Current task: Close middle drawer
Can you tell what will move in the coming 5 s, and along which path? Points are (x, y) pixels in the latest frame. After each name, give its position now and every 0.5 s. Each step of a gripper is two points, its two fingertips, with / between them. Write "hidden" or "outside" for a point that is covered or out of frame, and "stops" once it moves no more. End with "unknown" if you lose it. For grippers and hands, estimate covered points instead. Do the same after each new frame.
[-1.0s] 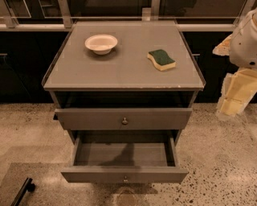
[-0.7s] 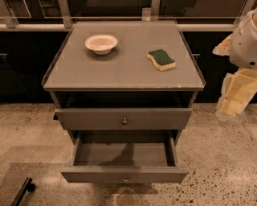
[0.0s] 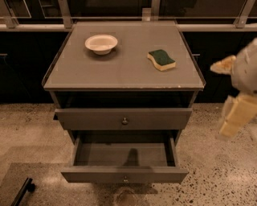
gray drawer with metal knob: (125, 157) (125, 157) (125, 157) (125, 157) (125, 157) (125, 157) (125, 157) (125, 156) (125, 152) (125, 146) (125, 142)
robot gripper: (211, 68)/(224, 136) (200, 107)/(207, 162) (190, 146)/(190, 189) (180, 174)/(177, 204) (174, 182)/(170, 203) (171, 187)/(170, 194) (170, 183)/(170, 186) (170, 178)/(170, 181) (168, 175)/(168, 178) (163, 166)/(163, 169) (160, 158)/(160, 161)

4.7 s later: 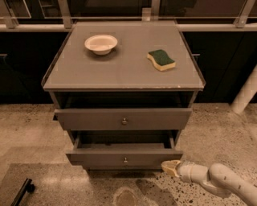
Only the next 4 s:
gray drawer with metal knob: (125, 144) (125, 140) (125, 136) stops
robot gripper: (162, 163)/(162, 166) (159, 156)/(159, 159) (156, 148)/(156, 151) (155, 146)/(155, 149) (158, 151)/(158, 153) (163, 160)/(163, 163) (171, 172)/(171, 176) (173, 171)/(170, 177) (176, 169)/(168, 181)

